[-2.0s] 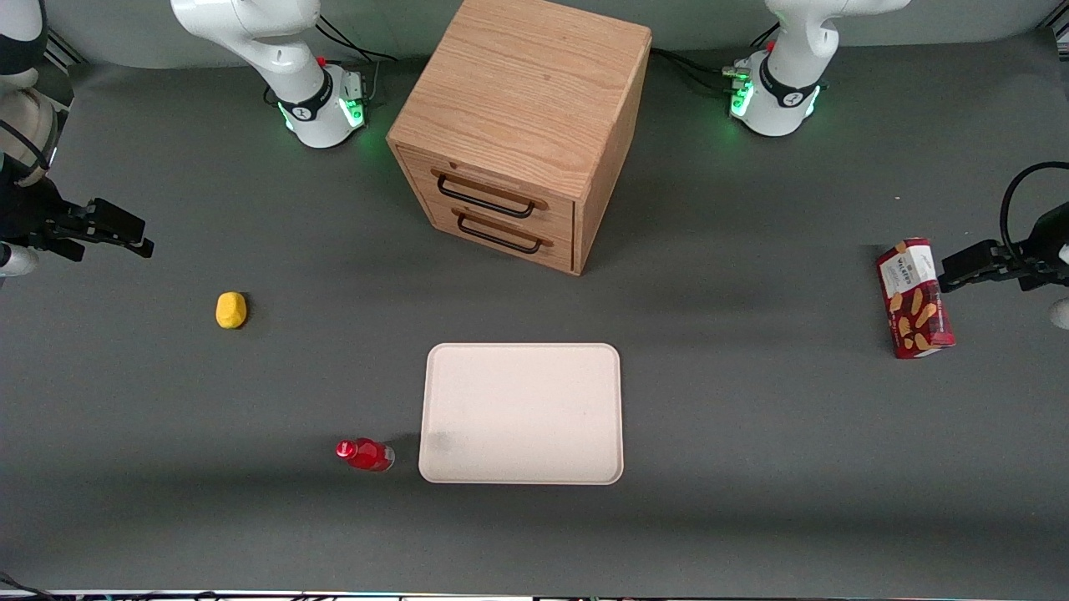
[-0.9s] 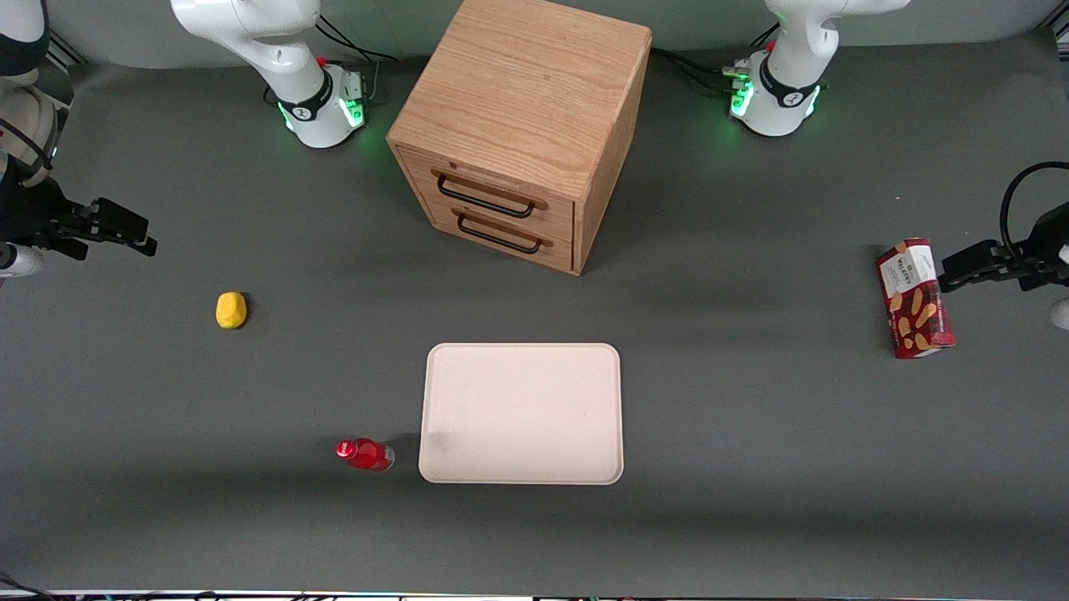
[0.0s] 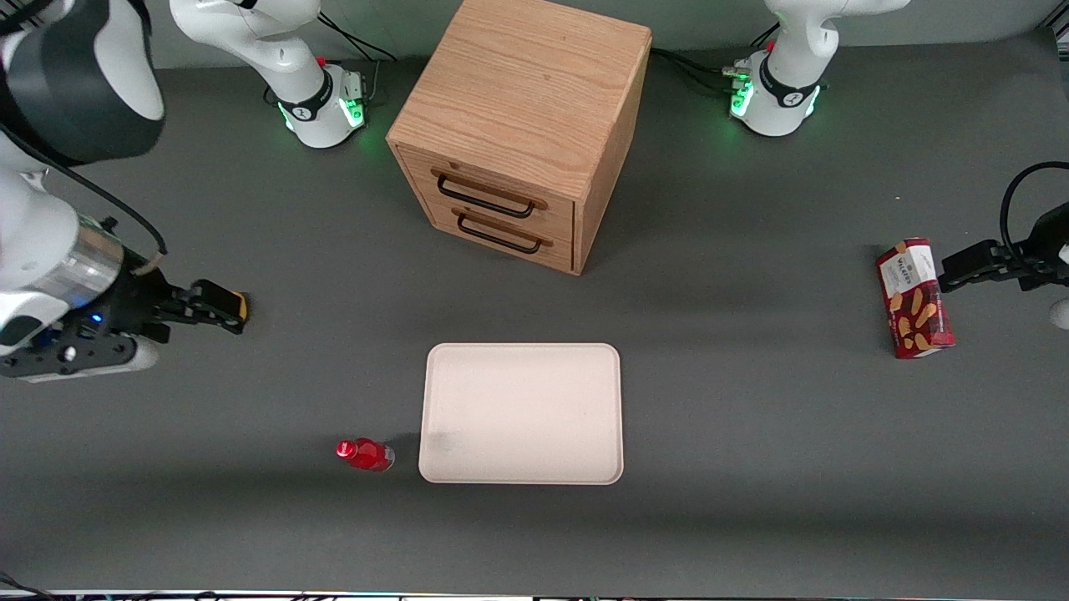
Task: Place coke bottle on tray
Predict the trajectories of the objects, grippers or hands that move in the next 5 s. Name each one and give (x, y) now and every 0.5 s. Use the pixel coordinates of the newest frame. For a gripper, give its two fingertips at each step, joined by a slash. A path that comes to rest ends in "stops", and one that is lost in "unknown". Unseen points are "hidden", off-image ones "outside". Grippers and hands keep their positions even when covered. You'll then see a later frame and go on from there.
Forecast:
red coke bottle: (366, 454) (366, 454) (366, 454) (366, 454) (366, 454) (366, 454) (366, 454) (366, 454) (366, 454) (349, 428) (297, 379)
gripper: (170, 335)/(237, 327) (228, 386)/(292, 378) (275, 403)/(336, 397) (272, 423)/(334, 418) (290, 446)/(348, 442) (311, 452)/(364, 449) (320, 456)/(371, 453) (329, 458)/(366, 456) (340, 458)/(357, 457) (322, 435)/(340, 434) (256, 384)/(277, 382)

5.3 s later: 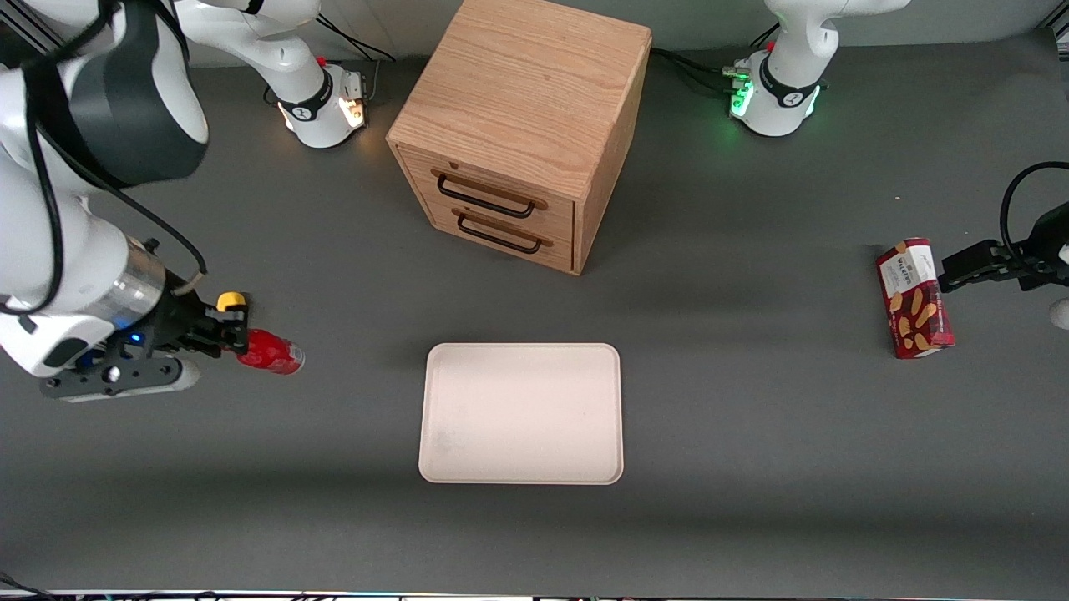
red coke bottle: (266, 351) (320, 336) (374, 323) (401, 354) (428, 397) (436, 421) stops
gripper: (223, 352)/(246, 350) (252, 339)/(275, 336) (340, 312)/(362, 311) (370, 348)/(391, 347) (403, 398)/(422, 397) (411, 422)/(429, 422) (417, 428)/(435, 427) (419, 427)/(436, 427) (406, 426)/(446, 426) (391, 420)/(445, 420) (327, 342)/(390, 343)

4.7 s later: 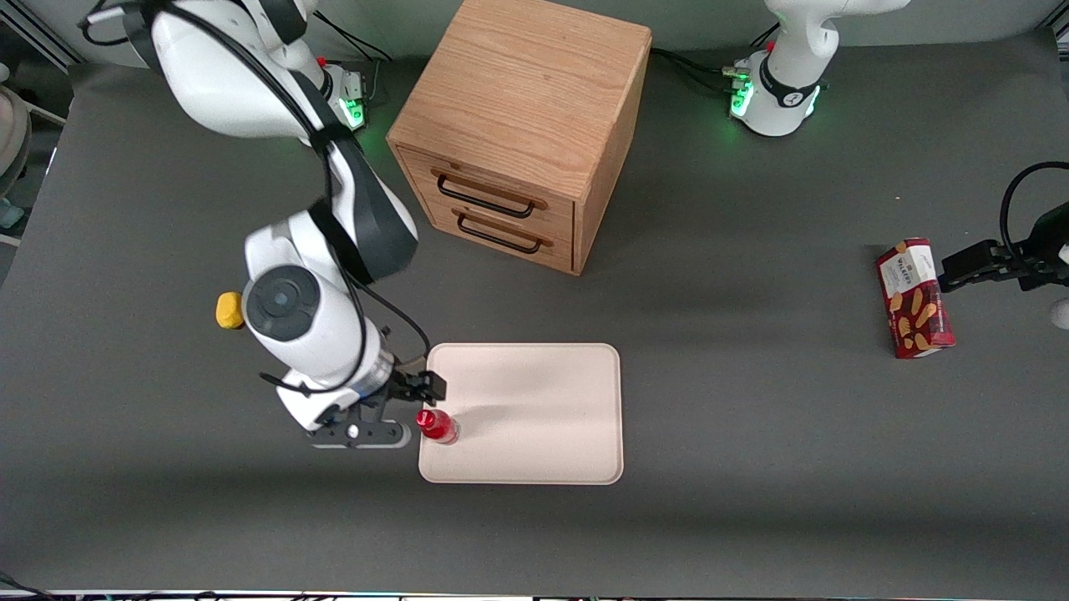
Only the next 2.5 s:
gripper: (376, 401)/(432, 400) (305, 317)/(370, 317) (211, 282)/(277, 283) (141, 276)/(205, 272) (105, 271)/(167, 268) (96, 272)/(158, 270)

